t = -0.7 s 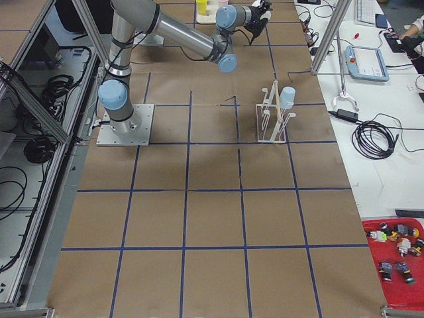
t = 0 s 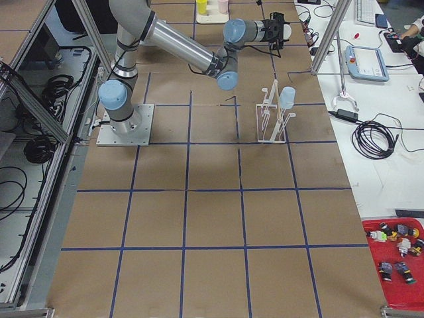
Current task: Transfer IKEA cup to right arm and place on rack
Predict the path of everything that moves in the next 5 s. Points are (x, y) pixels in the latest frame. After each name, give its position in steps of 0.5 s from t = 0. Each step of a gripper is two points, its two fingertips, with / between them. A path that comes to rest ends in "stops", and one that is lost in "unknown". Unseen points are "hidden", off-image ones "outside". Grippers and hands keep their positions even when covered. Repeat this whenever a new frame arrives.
white cup: (284, 31) (290, 57) (296, 83) (302, 108) (299, 111) (295, 116) (290, 120) stops
robot's left gripper: outside/(261, 6) outside/(243, 3) outside stops
robot's right gripper: (288, 25)/(288, 40) (297, 49)/(300, 62) (309, 77)/(314, 90) (309, 97)/(315, 108) (305, 101)/(311, 113) (300, 103)/(305, 115) (297, 100)/(305, 116) (297, 93)/(304, 110) (289, 88)/(294, 106) (266, 69)/(268, 86) (235, 46)/(234, 60)

